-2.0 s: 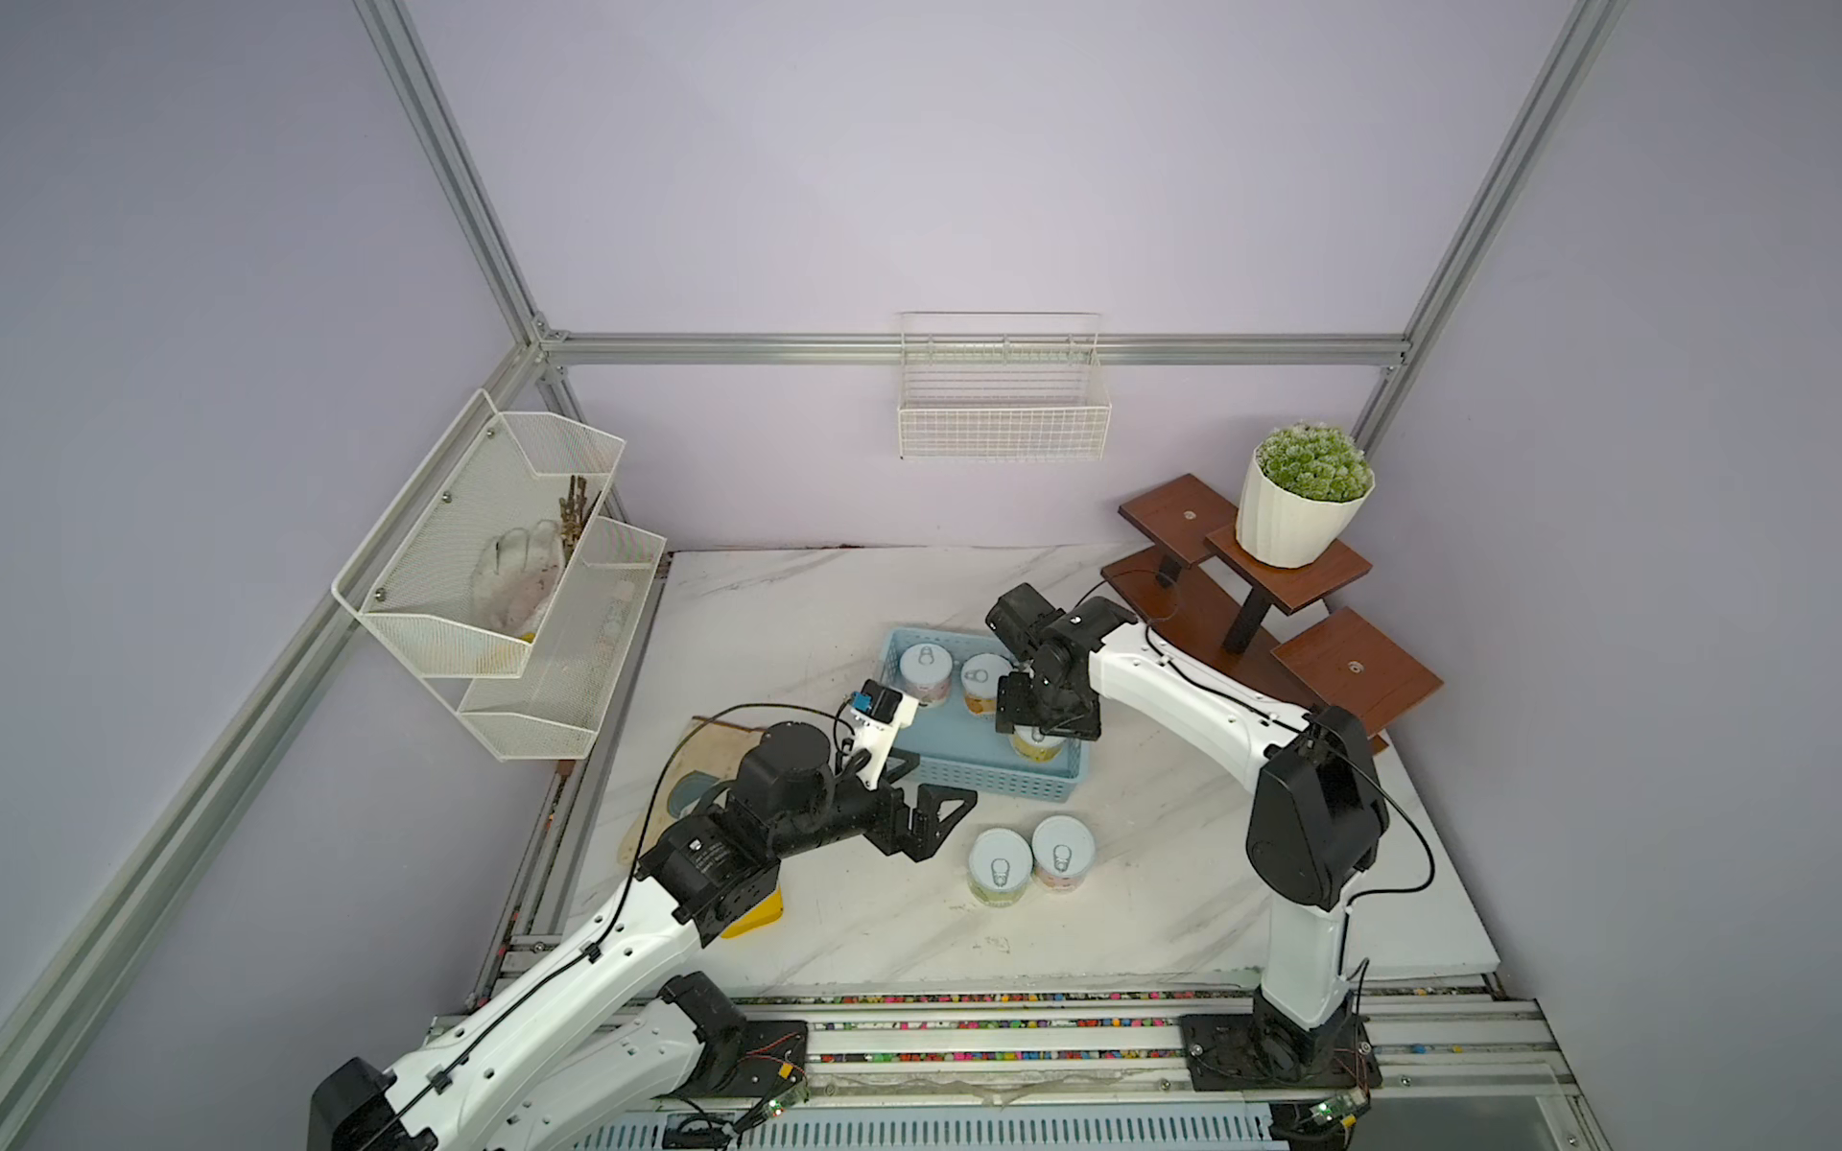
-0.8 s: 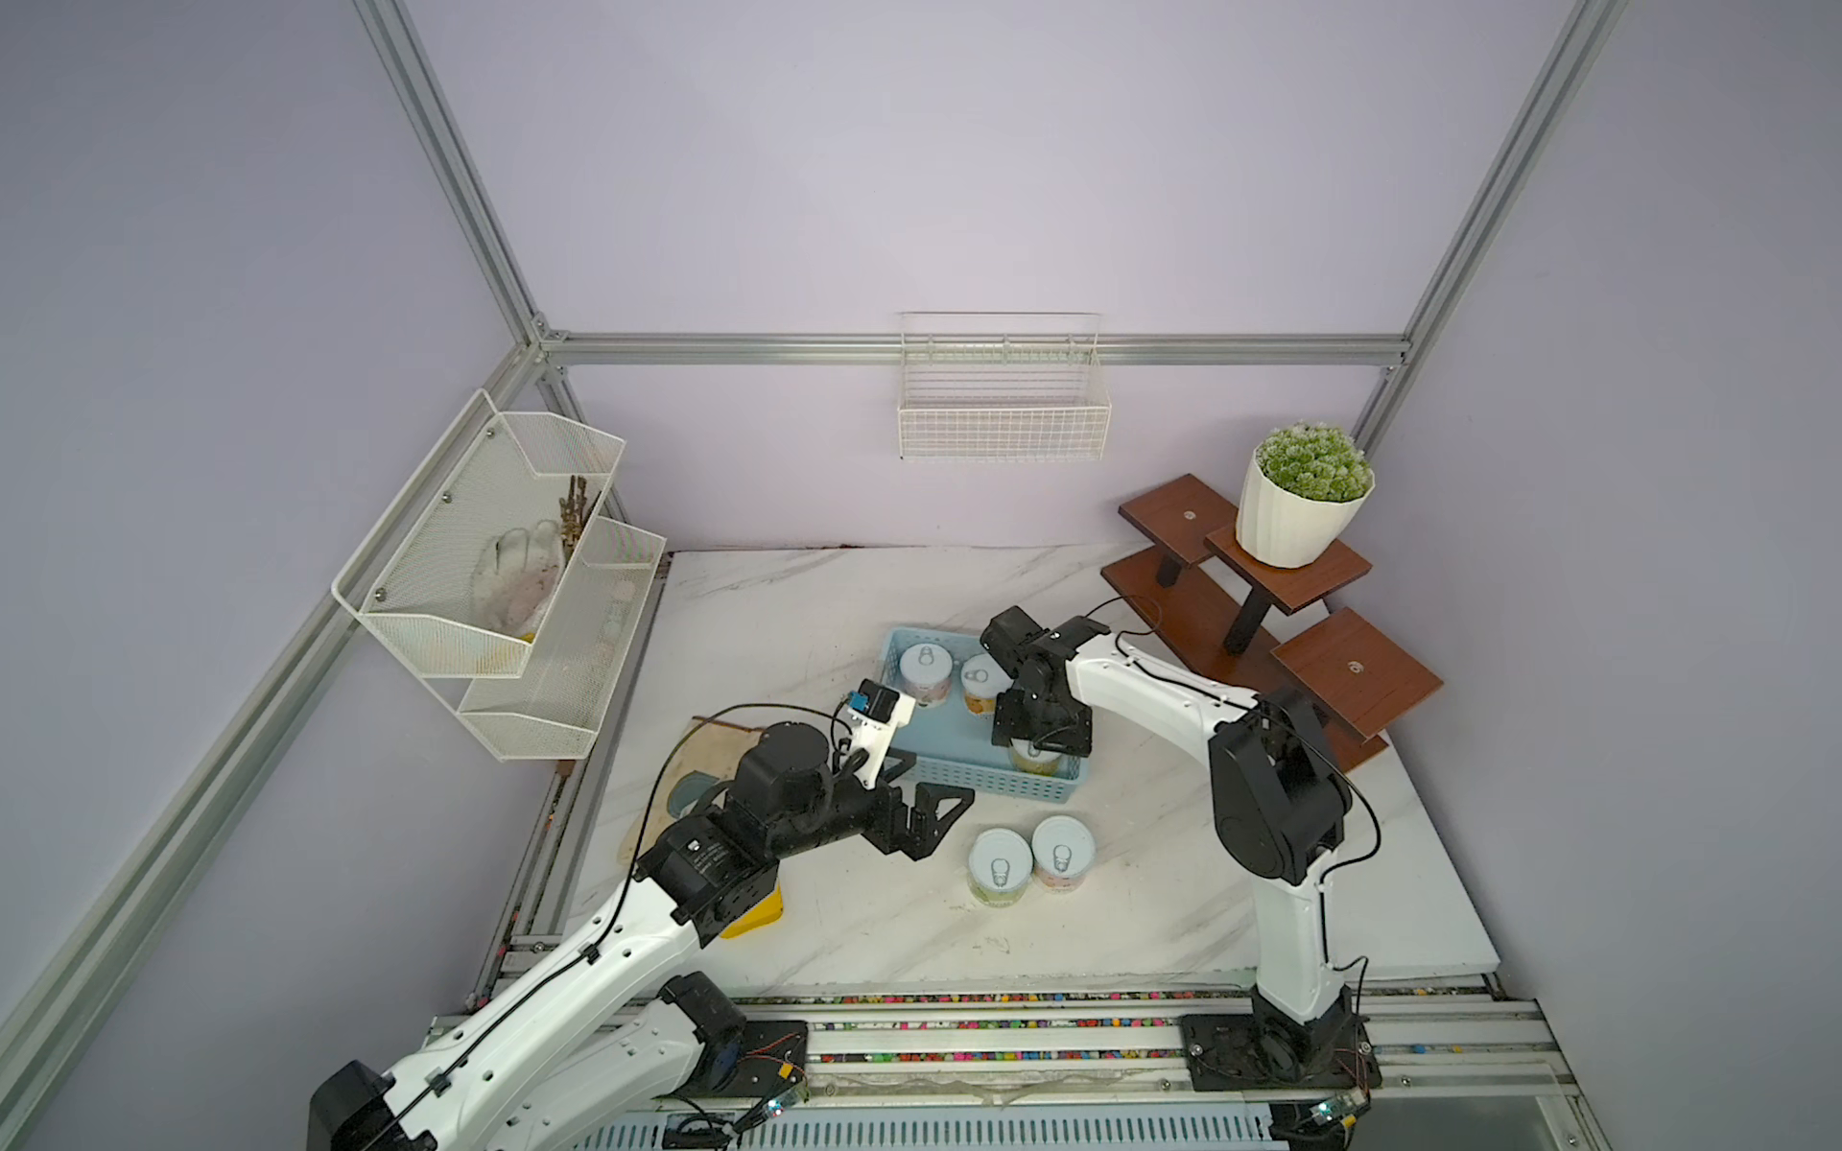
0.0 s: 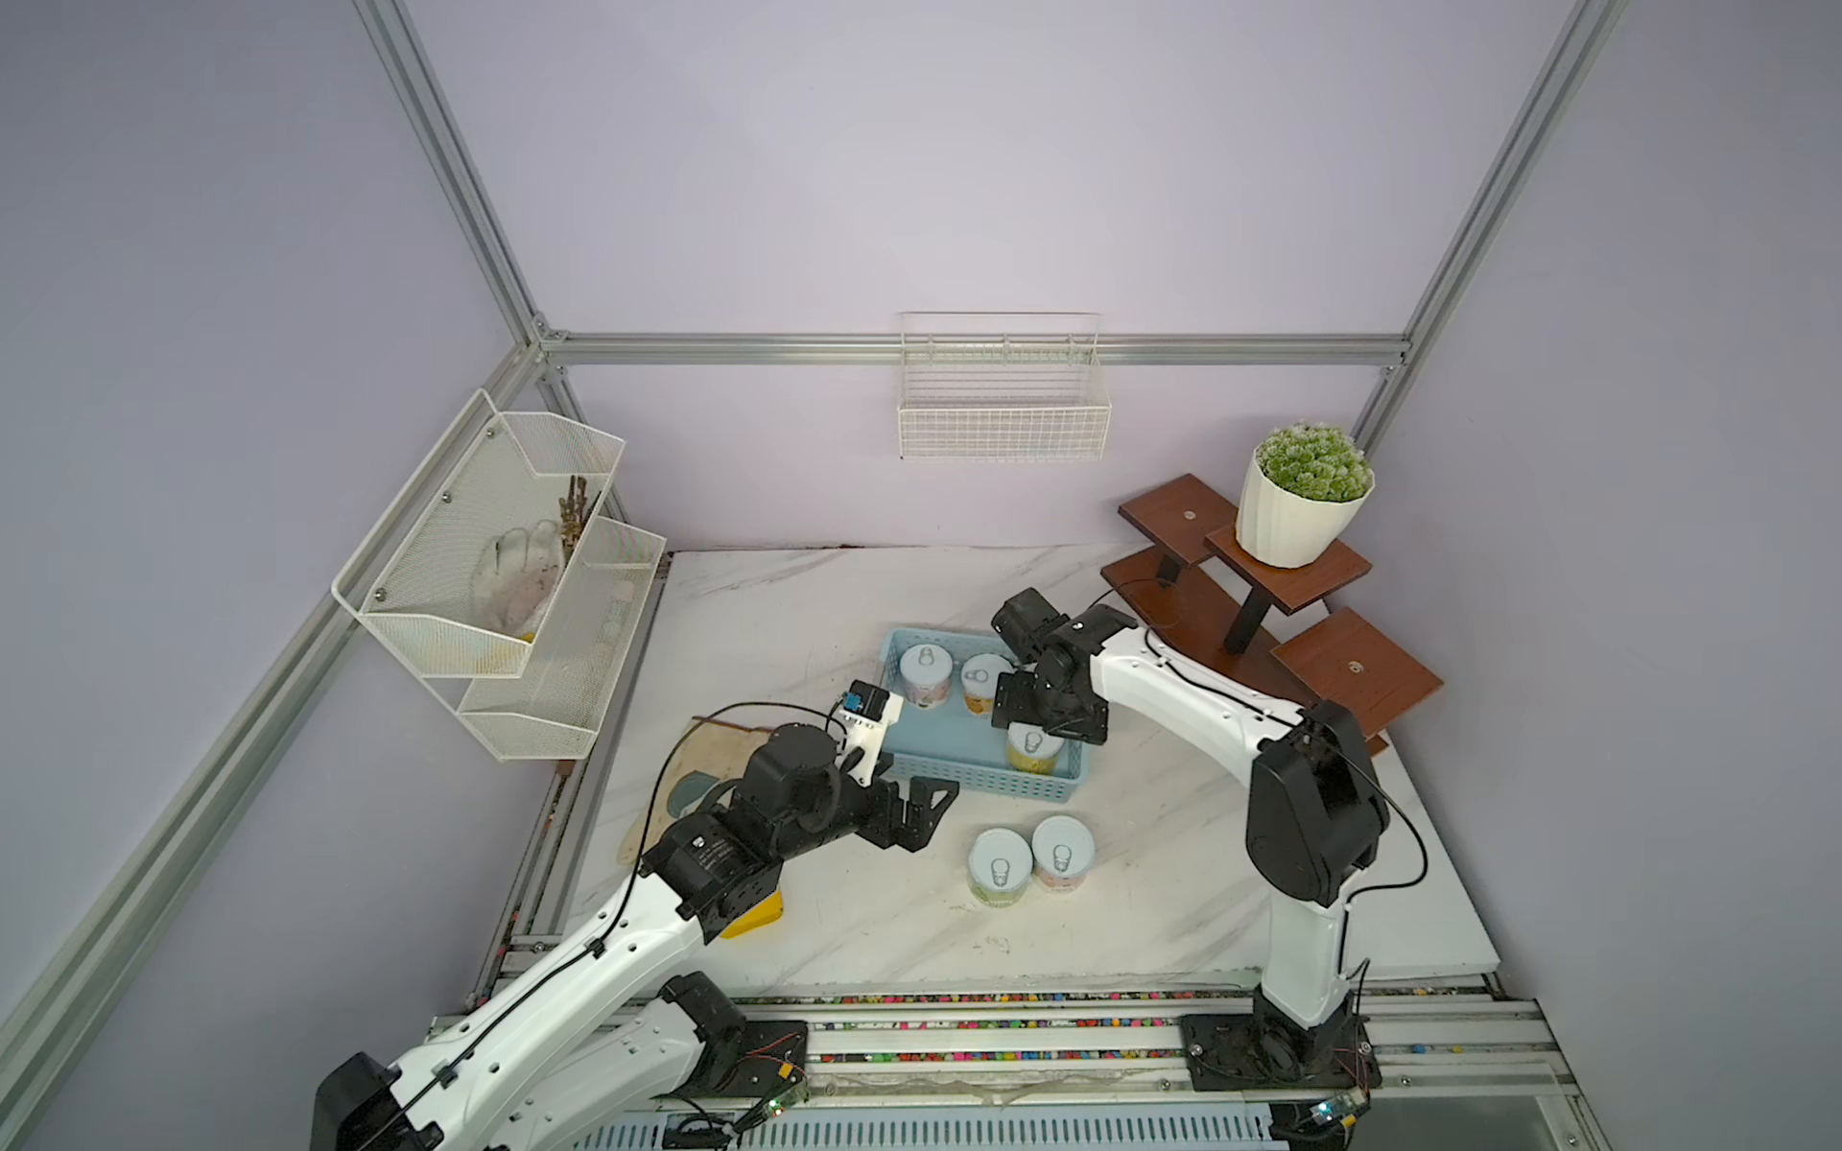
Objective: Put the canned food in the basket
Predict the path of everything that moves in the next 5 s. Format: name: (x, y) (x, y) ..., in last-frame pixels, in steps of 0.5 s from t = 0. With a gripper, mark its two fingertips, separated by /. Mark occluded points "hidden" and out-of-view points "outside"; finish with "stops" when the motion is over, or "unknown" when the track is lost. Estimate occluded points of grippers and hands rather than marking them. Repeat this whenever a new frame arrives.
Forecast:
pink-label can: (1062, 852) (1062, 852) (1062, 852) (1062, 852) (1063, 853) (1065, 855) (1072, 837) (1079, 819) (1046, 778) (984, 722) (981, 719)
robot's left gripper: (893, 759)/(956, 788) (889, 741)/(954, 763) (959, 793)/(1012, 834) (939, 836)/(993, 876) (939, 836)/(995, 874) (942, 836)/(997, 874) (943, 836)/(998, 873) (926, 797)/(983, 822) (926, 758)/(979, 779) (897, 736)/(947, 751) (871, 741)/(915, 747)
robot's right gripper: (1007, 720)/(1077, 733) (1030, 770)/(1108, 779) (1048, 813)/(1125, 826) (1029, 823)/(1104, 836) (1025, 827)/(1100, 840) (1035, 845)/(1105, 855) (1044, 850)/(1108, 861) (1062, 834)/(1127, 846) (1018, 757)/(1084, 766) (955, 710)/(1016, 717) (953, 700)/(1011, 708)

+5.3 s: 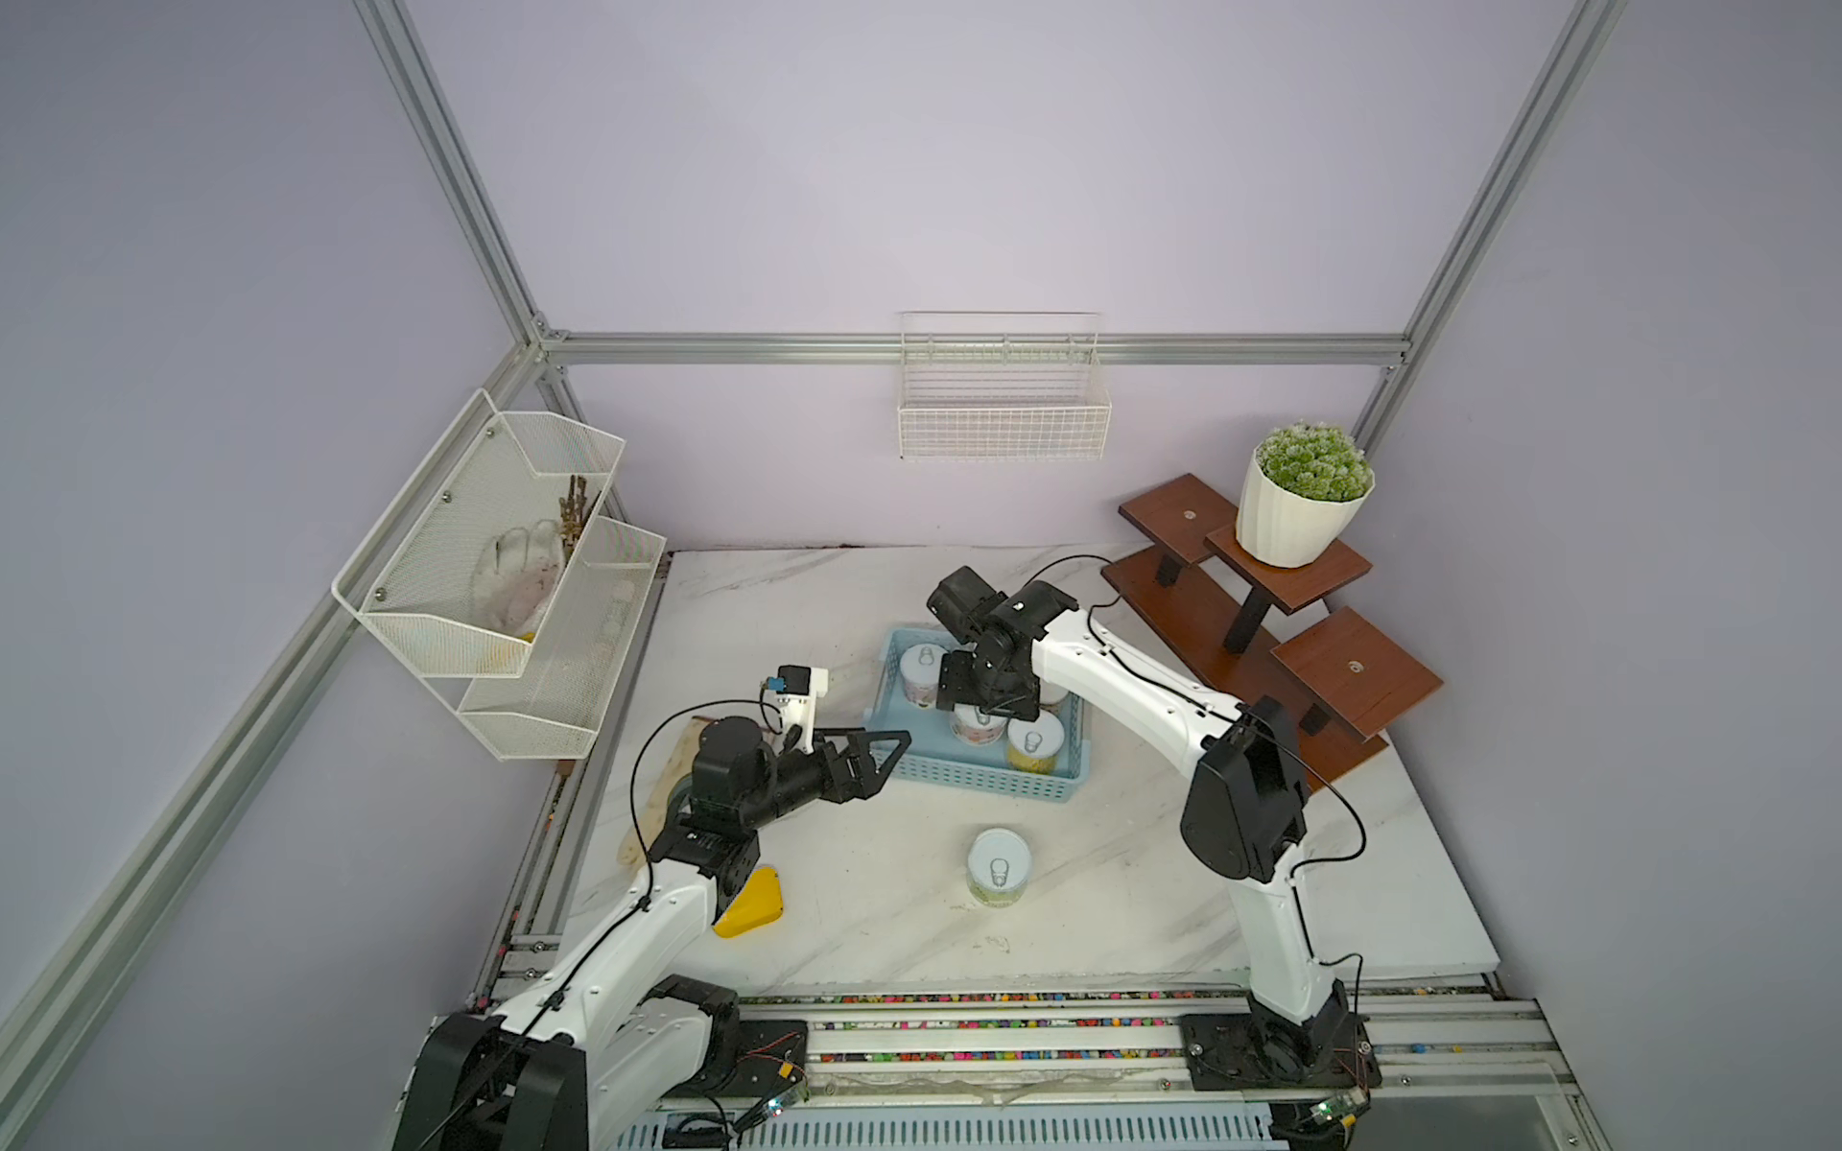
robot's left gripper: (866, 734)/(908, 738) (870, 744)/(911, 748) (870, 745)/(911, 750) (871, 746)/(911, 750) (869, 752)/(910, 755) (874, 757)/(926, 770) (879, 785)/(941, 806) (922, 808)/(990, 841) (967, 825)/(1038, 863) (972, 836)/(1042, 873) (970, 842)/(1033, 874)
robot's right gripper: (949, 702)/(1007, 710) (945, 718)/(1001, 725) (947, 721)/(1003, 730) (948, 724)/(1003, 733) (943, 722)/(1006, 732) (937, 705)/(1005, 717) (977, 722)/(1048, 730) (1052, 765)/(1116, 761) (1068, 802)/(1123, 790) (1105, 814)/(1157, 805) (1108, 816)/(1160, 811)

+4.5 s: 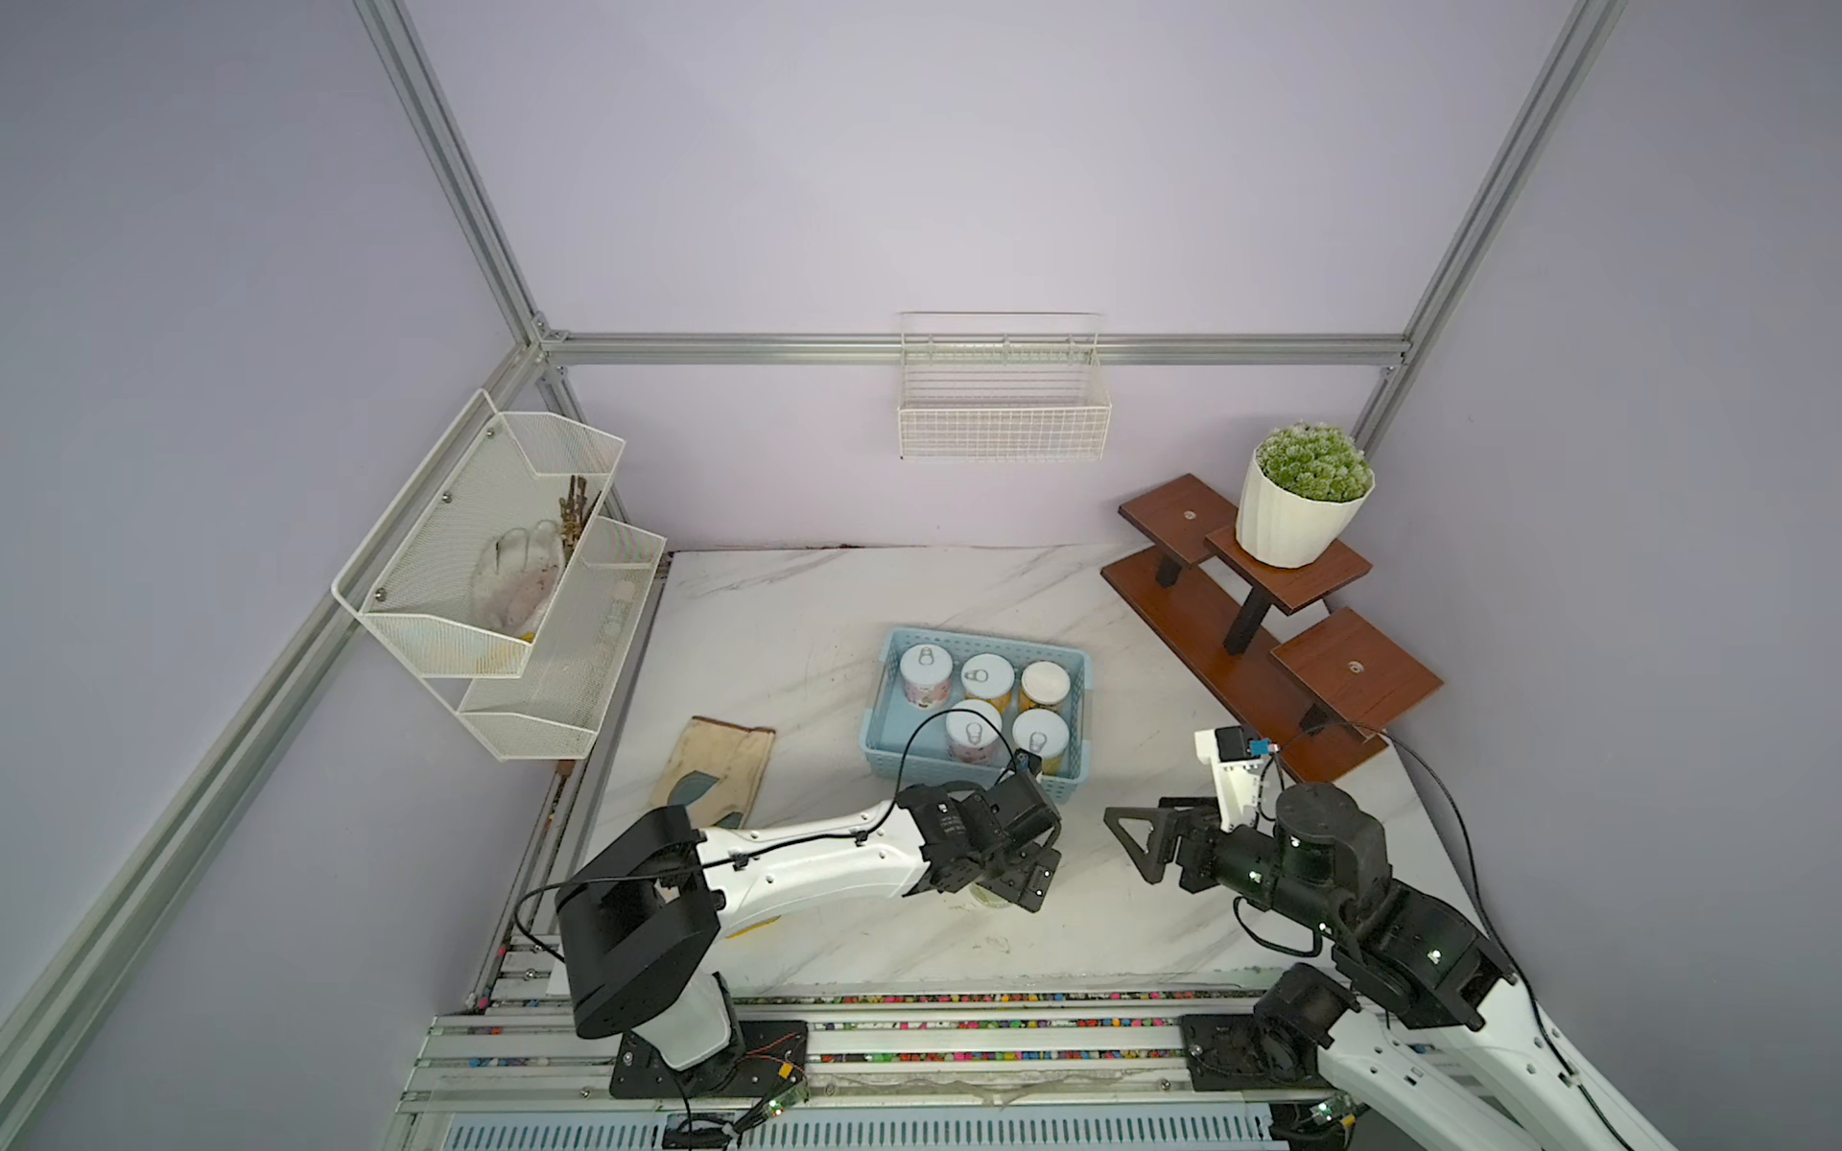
green-label can: (999, 866) (996, 869) (990, 869) (989, 869) (985, 868) (969, 851) (926, 790) (903, 734) (912, 712) stops
robot's left gripper: (972, 836)/(1042, 873) (970, 842)/(1033, 874) (968, 843)/(1030, 875) (967, 847)/(1026, 878) (968, 848)/(1022, 875) (951, 835)/(1006, 860) (898, 774)/(955, 790) (877, 708)/(933, 724) (898, 685)/(945, 711) stops
robot's right gripper: (1105, 814)/(1157, 805) (1108, 816)/(1160, 811) (1108, 817)/(1160, 812) (1108, 819)/(1160, 814) (1097, 828)/(1144, 819) (1080, 842)/(1117, 824) (1038, 841)/(1076, 805) (987, 788)/(1036, 746) (995, 790)/(1043, 745) (1005, 803)/(1054, 758) (1008, 806)/(1056, 761)

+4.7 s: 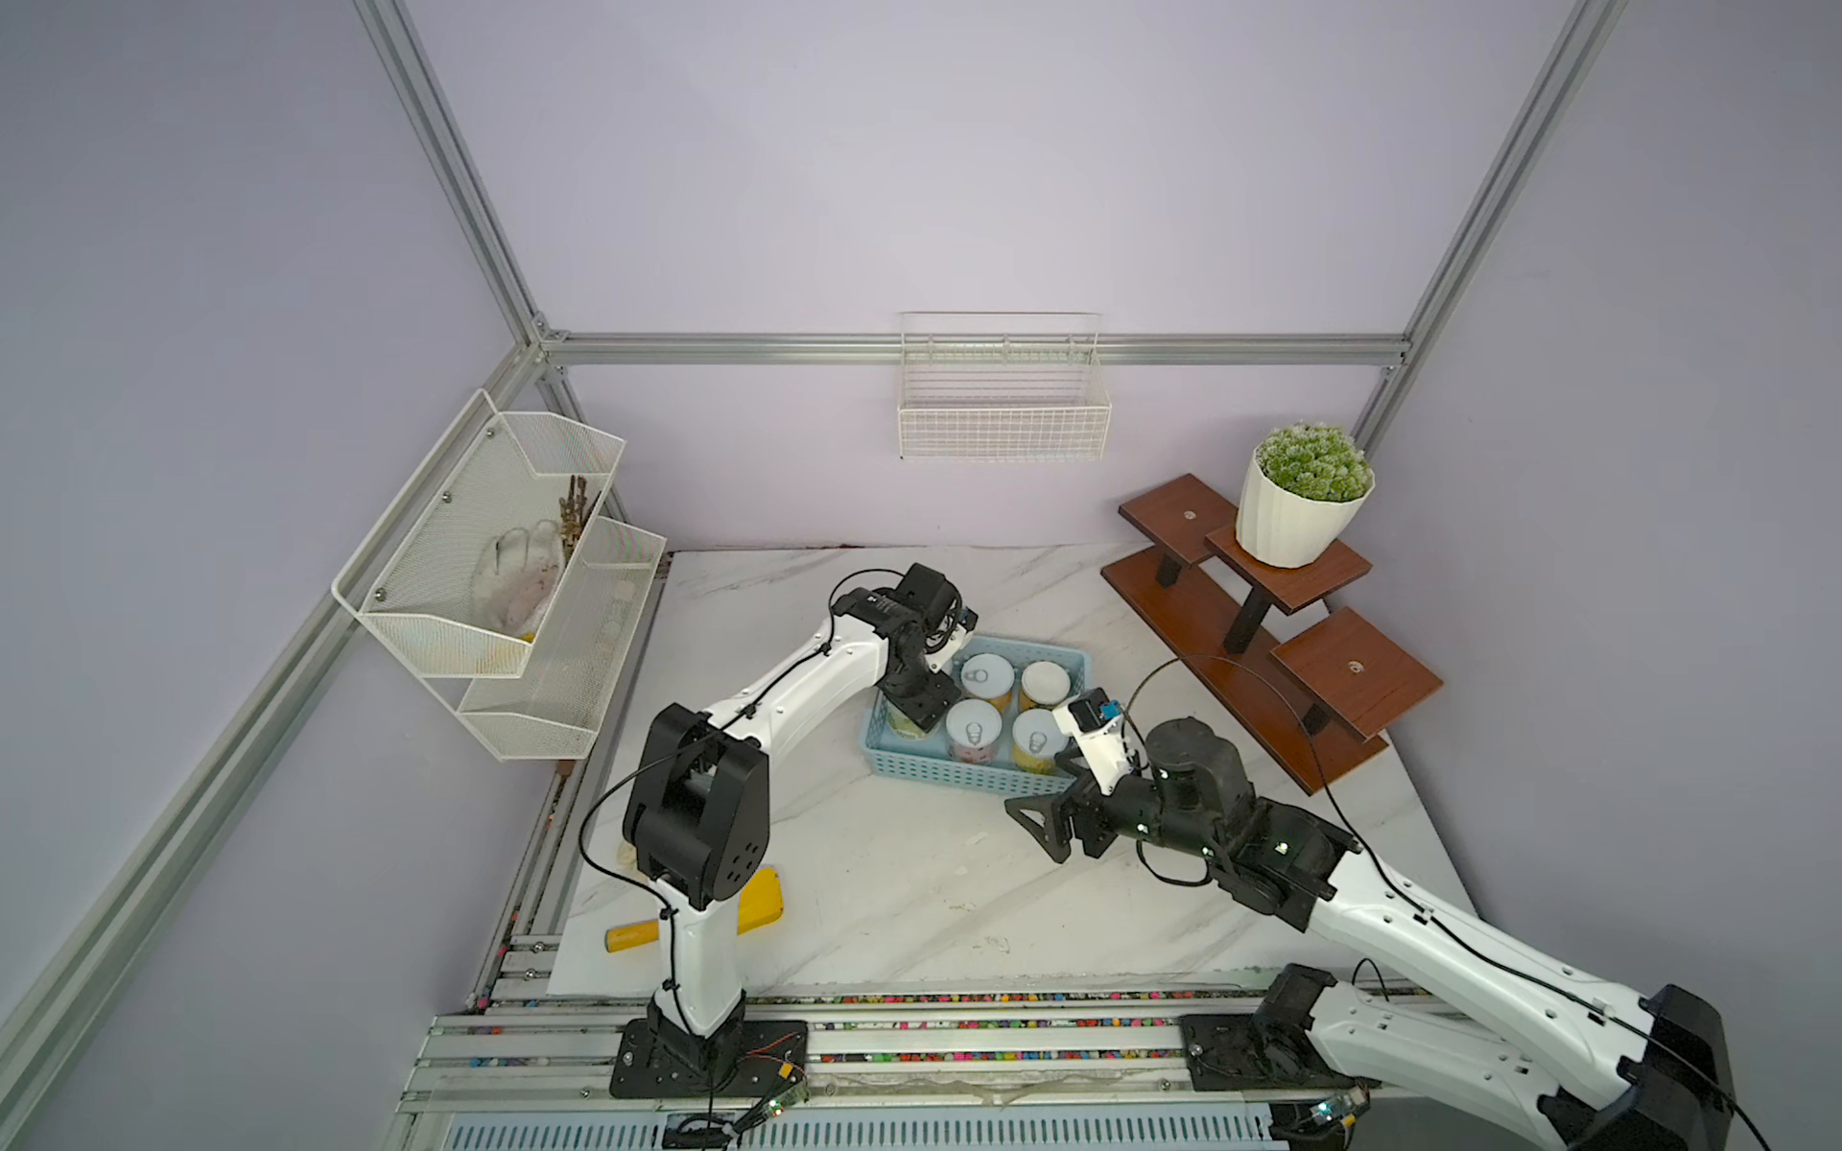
robot's left gripper: (901, 682)/(940, 715) (900, 688)/(938, 720) (900, 701)/(938, 732) (900, 700)/(940, 733) (899, 691)/(945, 729) (889, 668)/(944, 708) (873, 704)/(939, 732) (810, 706)/(885, 719) (741, 710)/(820, 713) (702, 708)/(780, 705) (704, 710)/(778, 707)
robot's right gripper: (1006, 807)/(1055, 762) (1009, 806)/(1057, 760) (1010, 807)/(1058, 761) (1012, 806)/(1060, 761) (1012, 806)/(1061, 760) (1016, 797)/(1070, 756) (1013, 766)/(1071, 728) (1069, 714)/(1140, 699) (1125, 710)/(1200, 704) (1146, 701)/(1220, 698) (1160, 684)/(1233, 683)

